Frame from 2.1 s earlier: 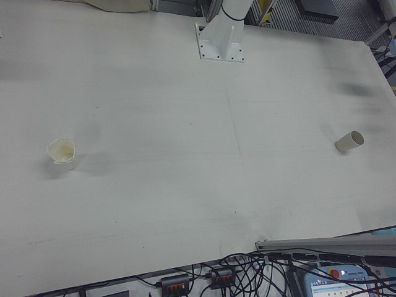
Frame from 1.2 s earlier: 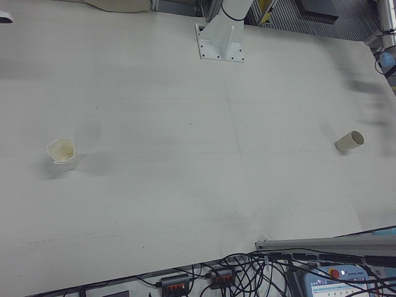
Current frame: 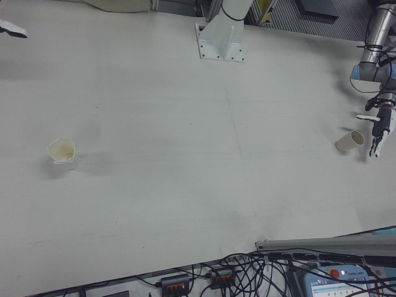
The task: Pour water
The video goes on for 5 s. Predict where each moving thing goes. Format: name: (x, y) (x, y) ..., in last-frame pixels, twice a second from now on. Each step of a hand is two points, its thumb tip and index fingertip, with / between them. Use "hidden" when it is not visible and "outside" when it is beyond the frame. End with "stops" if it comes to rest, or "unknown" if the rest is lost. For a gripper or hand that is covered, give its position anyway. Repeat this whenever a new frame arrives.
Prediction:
smooth beige cup: (350, 141) (350, 141) (350, 141) (349, 140) (348, 139) (351, 138) (359, 135) (362, 132) (365, 128) (368, 126) (369, 127)
left robot hand: (28, 35)/(0, 74) (28, 35)/(0, 74) (28, 34)/(0, 73) (20, 28)/(0, 67) (13, 23)/(0, 62) (9, 20)/(0, 59) outside outside outside (33, 121)/(14, 157) (72, 130)/(58, 163)
right robot hand: (356, 116)/(376, 155) (348, 121)/(366, 158) (340, 125)/(357, 160) (336, 126)/(352, 154) (332, 128)/(347, 148) (334, 131)/(349, 144) (344, 135)/(358, 142) (346, 131)/(361, 139) (349, 127)/(365, 135) (351, 125)/(368, 133) (353, 126)/(368, 134)

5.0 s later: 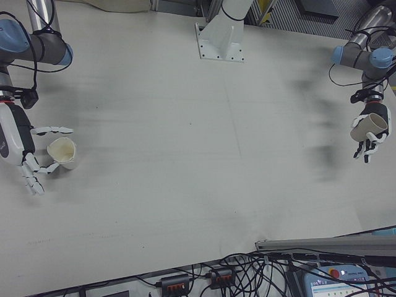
crumpled white paper cup: (64, 153) (64, 152) (63, 153) (62, 154) (61, 155) (71, 151) (83, 146) (123, 98) (170, 38) (214, 56) (223, 68)
smooth beige cup: (369, 127) (371, 126) (372, 125) (373, 124) (374, 124) (377, 122) (379, 120) (355, 120) (324, 121) (289, 119) (278, 118)
left robot hand: (73, 131)/(59, 163) (80, 133)/(65, 163) (78, 136)/(63, 166) (75, 138)/(60, 168) (73, 141)/(57, 171) (80, 137)/(70, 167) (89, 132)/(84, 162) (130, 84)/(135, 114) (180, 25)/(195, 55) (233, 47)/(245, 76) (244, 61)/(254, 88)
right robot hand: (353, 126)/(368, 134) (356, 124)/(371, 131) (357, 123)/(373, 131) (358, 123)/(374, 130) (359, 123)/(375, 129) (362, 121)/(378, 127) (365, 119)/(381, 125) (340, 118)/(354, 126) (310, 118)/(321, 127) (277, 114)/(282, 125) (266, 112)/(269, 124)

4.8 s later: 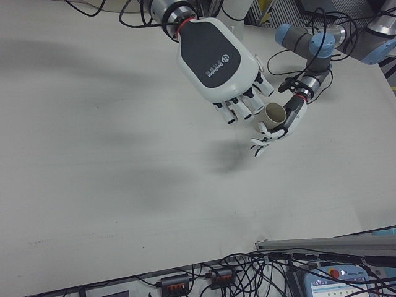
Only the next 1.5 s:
crumpled white paper cup: (238, 72) (206, 63) (174, 54) (141, 45)
smooth beige cup: (270, 118) (288, 119) (307, 121) (325, 122)
left robot hand: (261, 65)/(272, 92) (223, 57)/(233, 84) (184, 49)/(195, 76) (146, 41)/(157, 68)
right robot hand: (259, 111)/(260, 124) (275, 114)/(280, 125) (292, 116)/(299, 127) (308, 118)/(318, 129)

